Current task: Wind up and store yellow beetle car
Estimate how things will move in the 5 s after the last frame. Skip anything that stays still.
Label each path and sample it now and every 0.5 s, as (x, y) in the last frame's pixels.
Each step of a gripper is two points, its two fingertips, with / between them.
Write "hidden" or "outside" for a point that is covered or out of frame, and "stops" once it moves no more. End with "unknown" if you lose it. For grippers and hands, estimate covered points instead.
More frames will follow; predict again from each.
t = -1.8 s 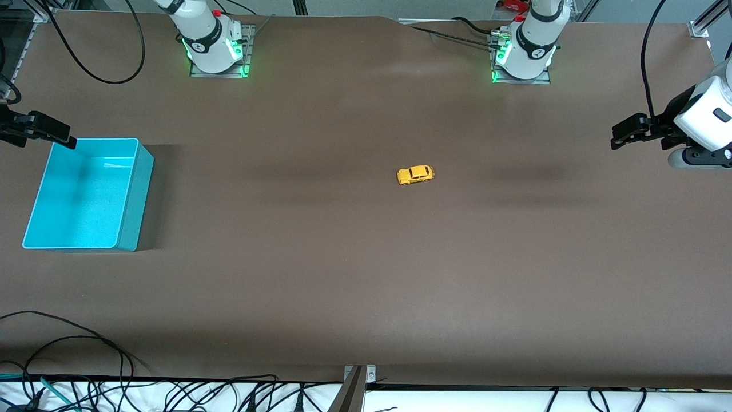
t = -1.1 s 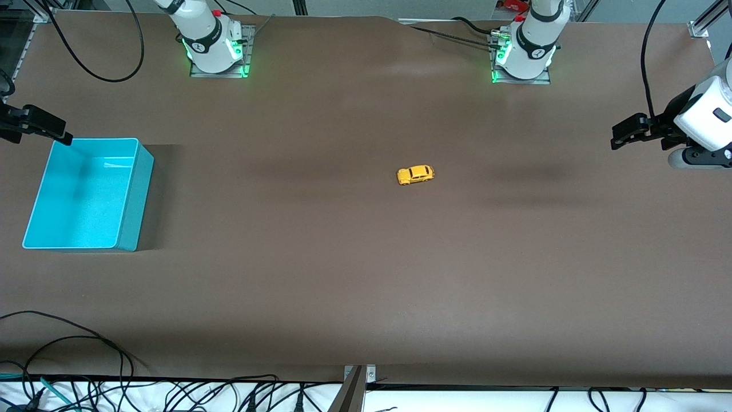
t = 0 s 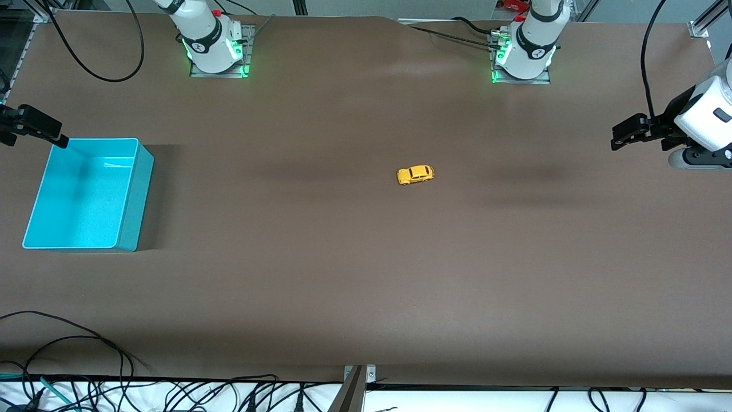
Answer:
robot's left gripper: (615, 145)/(661, 145) (615, 146)/(662, 146) (616, 147)/(663, 147) (611, 162)/(656, 162) (612, 165)/(658, 165) (597, 168)/(641, 170) (563, 175)/(603, 177) (511, 176)/(551, 183) (476, 164)/(513, 179) (466, 164)/(501, 175) (425, 178)/(458, 174)

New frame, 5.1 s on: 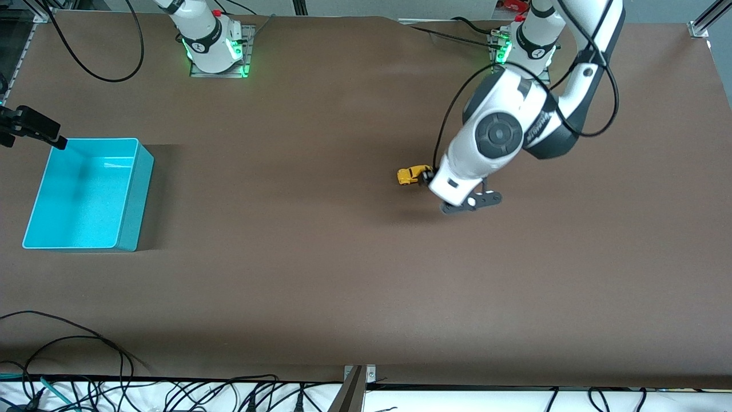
yellow beetle toy car: (415, 175) (415, 175) (415, 175) (415, 175) (415, 175) (415, 175) (415, 175) (415, 175) (419, 178) (429, 186) (440, 194)
robot's left gripper: (429, 182)/(459, 176) (445, 202)/(474, 186) (451, 207)/(467, 178) (445, 204)/(450, 172) (410, 184)/(415, 155) (412, 182)/(417, 155) (423, 191)/(426, 163) (417, 189)/(420, 161) (413, 185)/(415, 169) (416, 186)/(419, 172) (441, 203)/(444, 188)

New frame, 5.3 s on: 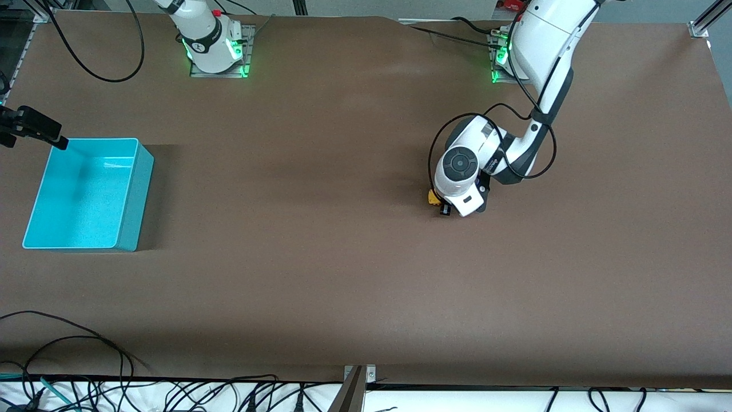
yellow beetle toy car: (445, 198) (452, 200) (471, 206) (487, 211) (497, 213) (508, 216) (518, 219) (528, 221) (539, 224) (540, 224) (513, 220)
robot's left gripper: (444, 204)/(446, 190) (450, 206)/(453, 191) (469, 211)/(471, 197) (492, 221)/(495, 206) (527, 229)/(530, 214) (534, 231)/(537, 216) (534, 231)/(537, 216) (536, 231)/(539, 216) (538, 232)/(542, 217) (538, 232)/(542, 217) (538, 237)/(544, 211)

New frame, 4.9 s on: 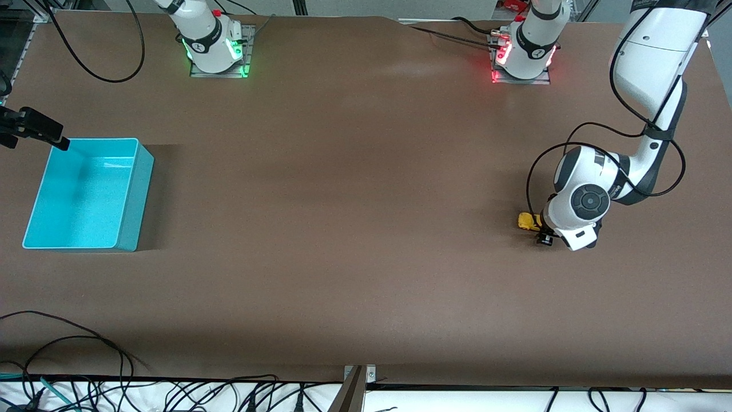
yellow beetle toy car: (535, 223) (442, 211) (306, 203) (226, 200) (191, 199) stops
robot's left gripper: (538, 235)/(543, 214) (538, 238)/(545, 210) (534, 240)/(543, 212) (531, 249)/(541, 220) (535, 254)/(546, 224) (547, 248)/(557, 216) (567, 213)/(588, 181) (594, 164)/(635, 142) (630, 134)/(684, 125) (618, 131)/(671, 129) (627, 132)/(679, 129)
robot's right gripper: (17, 144)/(65, 146) (17, 144)/(65, 146) (17, 144)/(65, 146) (17, 144)/(65, 146) (17, 144)/(65, 146) (18, 144)/(66, 146) (56, 145)/(94, 162) (117, 168)/(132, 204) (163, 183)/(164, 217) (184, 174)/(181, 204) (192, 176)/(187, 204)

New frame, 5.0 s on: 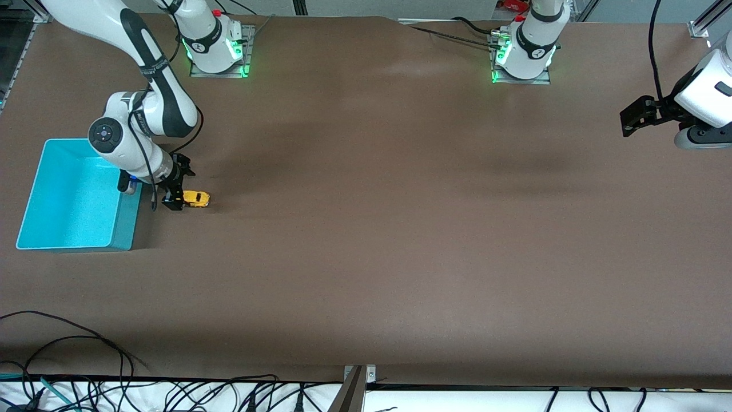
yellow beetle toy car: (191, 199) (191, 199) (189, 197) (157, 196) (90, 183) (95, 183) (100, 182) stops
robot's left gripper: (626, 132)/(679, 129) (643, 132)/(694, 128) (655, 131)/(705, 125) (651, 128)/(701, 120) (644, 128)/(694, 121) (642, 128)/(692, 121) (646, 126)/(695, 119) (648, 123)/(697, 114) (653, 123)/(701, 114) (653, 121)/(702, 113) (660, 117)/(710, 107)
robot's right gripper: (191, 176)/(187, 204) (195, 183)/(190, 209) (194, 191)/(191, 206) (159, 192)/(158, 208) (87, 172)/(85, 189) (98, 168)/(96, 183) (106, 174)/(105, 192) (91, 171)/(89, 200) (50, 161)/(61, 193) (42, 157)/(74, 174) (41, 138)/(82, 144)

